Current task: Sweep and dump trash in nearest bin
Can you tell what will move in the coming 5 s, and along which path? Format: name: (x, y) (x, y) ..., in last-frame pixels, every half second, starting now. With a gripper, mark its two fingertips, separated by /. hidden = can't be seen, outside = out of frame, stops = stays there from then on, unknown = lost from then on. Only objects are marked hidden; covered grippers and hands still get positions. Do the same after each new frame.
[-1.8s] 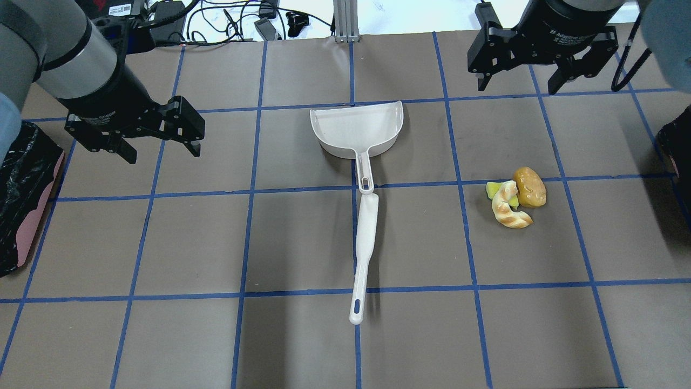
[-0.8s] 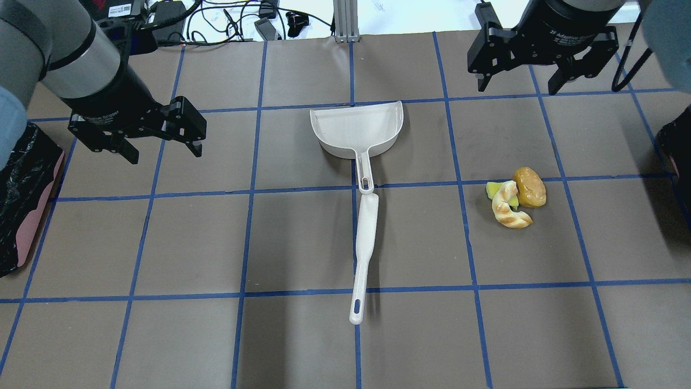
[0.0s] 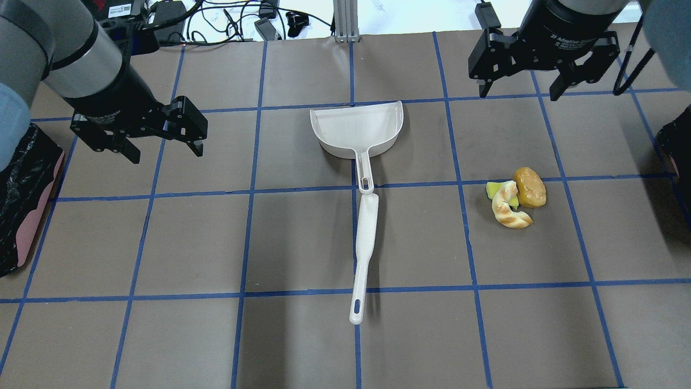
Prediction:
white dustpan: (357, 134) (357, 134) (357, 134) (357, 134) (357, 134) (357, 134) (357, 134) (357, 134) (360, 131) (371, 117) (381, 104)
robot's left gripper: (140, 158)/(199, 152) (142, 157)/(200, 150) (149, 159)/(206, 155) (165, 160)/(219, 154) (162, 161)/(217, 155) (165, 174)/(219, 169) (160, 182)/(215, 178) (161, 186)/(215, 182) (164, 195)/(217, 192) (168, 197)/(221, 192) (178, 198)/(230, 194)
robot's right gripper: (483, 92)/(548, 96) (484, 93)/(549, 96) (484, 89)/(549, 93) (483, 97)/(547, 102) (445, 96)/(498, 103) (413, 107)/(458, 110) (376, 133)/(416, 133) (348, 160)/(386, 159) (344, 175)/(377, 173) (353, 179)/(370, 178) (373, 155)/(387, 152)

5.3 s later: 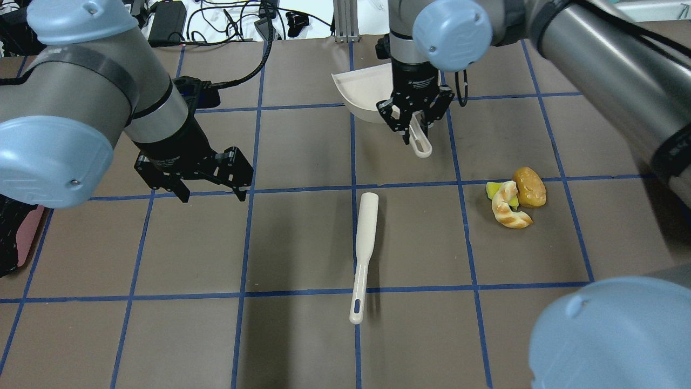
white dustpan: (387, 97) (466, 111) (567, 139) (582, 159) (598, 179) (607, 193) (602, 192) stops
white brush: (365, 252) (365, 252) (365, 252) (365, 252) (365, 252) (365, 252) (369, 255) (374, 257) (388, 241) (412, 219) (436, 200)
robot's left gripper: (190, 198)/(242, 197) (250, 204)/(301, 212) (309, 226)/(356, 235) (336, 251)/(381, 261) (345, 272)/(388, 284) (343, 277)/(385, 288) (349, 279)/(377, 287) (356, 285)/(368, 288) (372, 270)/(385, 271) (420, 243)/(433, 239) (452, 223)/(463, 215)
robot's right gripper: (408, 142)/(423, 138) (521, 143)/(534, 136) (669, 156)/(673, 145) outside outside outside outside stops

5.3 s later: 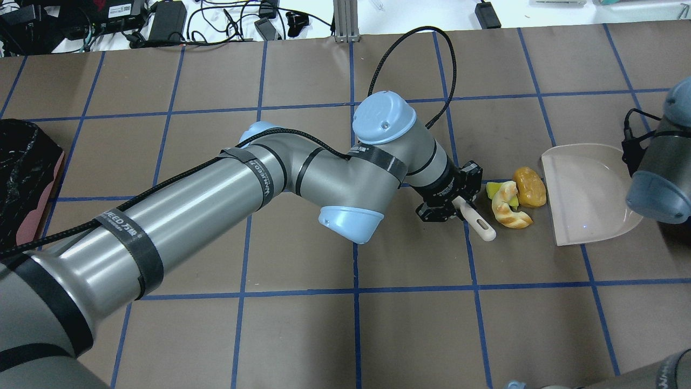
white brush: (448, 190) (457, 193) (469, 200) (488, 212) (516, 211) (545, 189) (573, 194) (584, 207) (568, 214) (536, 195) (472, 163)
brown bread roll: (529, 187) (529, 187) (529, 187) (529, 187) (542, 181) (570, 169) (584, 167) stops
yellow-green sponge piece: (501, 193) (501, 193) (501, 193) (504, 192) (521, 189) hidden hidden hidden (569, 184) stops
pale croissant: (509, 209) (509, 209) (509, 209) (510, 208) (529, 205) (548, 203) (559, 206) (571, 214) (580, 223) stops
robot's left gripper: (461, 216)/(471, 207) (469, 213)/(479, 204) (482, 224)/(491, 216) (499, 234)/(509, 226) (526, 233)/(537, 226) (557, 212)/(567, 203) (592, 217)/(602, 207) (589, 229)/(599, 220) (575, 235)/(586, 227) (525, 208)/(536, 200) (459, 182)/(470, 175)

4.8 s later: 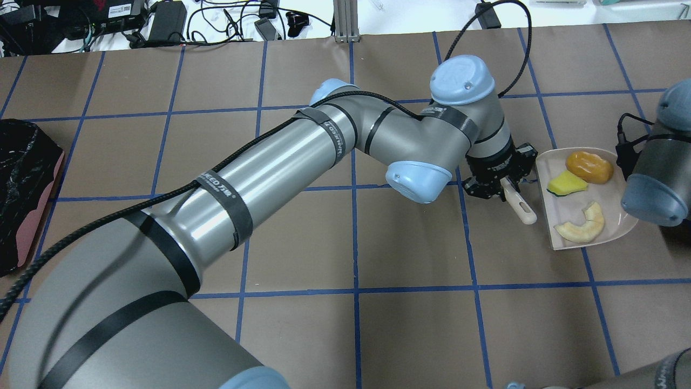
white dustpan: (592, 196) (592, 196) (592, 196) (590, 196) (589, 196) (590, 195) (599, 183) (620, 174) (675, 151) hidden hidden
white brush: (499, 173) (415, 142) (373, 147) (349, 191) (343, 211) (343, 224) (352, 238) (353, 242) (354, 244) stops
brown bread roll: (588, 166) (588, 166) (588, 166) (586, 165) (586, 165) (586, 165) (594, 155) (618, 146) (687, 115) hidden hidden
yellow-green sponge piece: (567, 184) (567, 184) (567, 184) (565, 183) (565, 183) (565, 182) (570, 170) (594, 161) (676, 138) hidden hidden
pale croissant: (582, 225) (582, 225) (582, 225) (580, 224) (580, 224) (580, 223) (581, 213) (602, 207) (679, 191) hidden hidden
robot's left gripper: (483, 190)/(494, 183) (416, 170)/(428, 165) (363, 179)/(376, 175) (340, 219)/(354, 217) (334, 240)/(347, 239) (340, 257)/(353, 255) (346, 267)/(358, 264) (346, 272)/(359, 269) stops
robot's right gripper: (683, 190)/(678, 177) (683, 191)/(678, 177) (682, 191)/(678, 177) (680, 190)/(675, 176) (679, 190)/(675, 176) (678, 188)/(674, 174) (686, 189)/(684, 174) outside outside outside outside

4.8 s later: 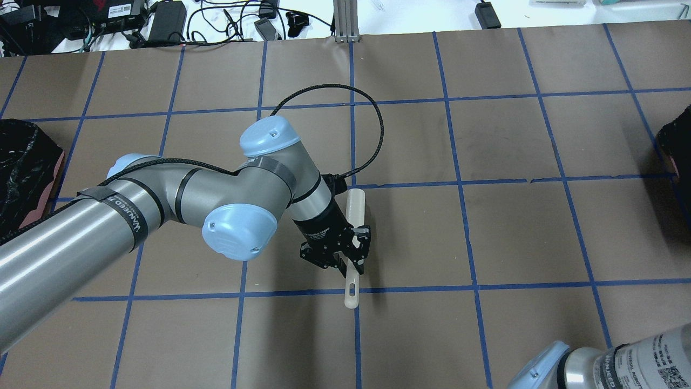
white dustpan: hidden hidden hidden hidden hidden hidden hidden hidden (669, 89) (640, 82) (598, 73)
white brush: (354, 245) (370, 248) (378, 249) (380, 250) (380, 250) (380, 250) (379, 250) (376, 251) (373, 252) (370, 251) (366, 247)
robot's left gripper: (348, 274)/(360, 271) (345, 274)/(360, 271) (343, 272)/(363, 268) (359, 275)/(377, 266) (391, 279)/(407, 266) (390, 287)/(417, 266) (386, 293)/(419, 267) (398, 291)/(411, 281) (388, 289)/(398, 282) (377, 285)/(389, 280) (368, 282)/(380, 279)
robot's right gripper: outside outside outside outside outside outside outside outside outside outside (655, 126)/(669, 117)

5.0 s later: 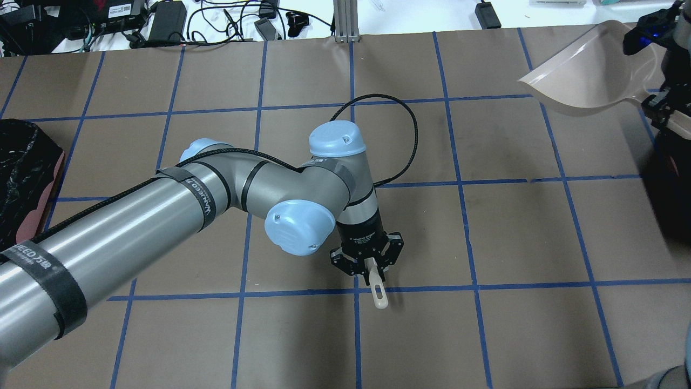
white dustpan: (599, 73) (562, 71) (526, 68) (506, 67) (490, 70) (459, 78) (417, 90) (376, 97) (358, 114) (350, 128) (352, 131)
robot's left gripper: (368, 282)/(380, 279) (363, 280)/(376, 279) (348, 282)/(361, 281) (344, 281)/(362, 280) (337, 276)/(370, 274) (312, 233)/(359, 227) (232, 172)/(279, 168) (175, 143)/(225, 137) (151, 124)/(203, 118) (153, 121)/(208, 116) (161, 124)/(216, 119)
robot's right gripper: (657, 127)/(671, 117) (590, 123)/(605, 116) (552, 124)/(568, 119) (534, 125)/(550, 121) (512, 127)/(528, 124) (477, 133)/(492, 131) (432, 138)/(446, 136) (383, 139)/(398, 137) (354, 160)/(367, 158) (356, 168)/(370, 165) (357, 171)/(371, 168)

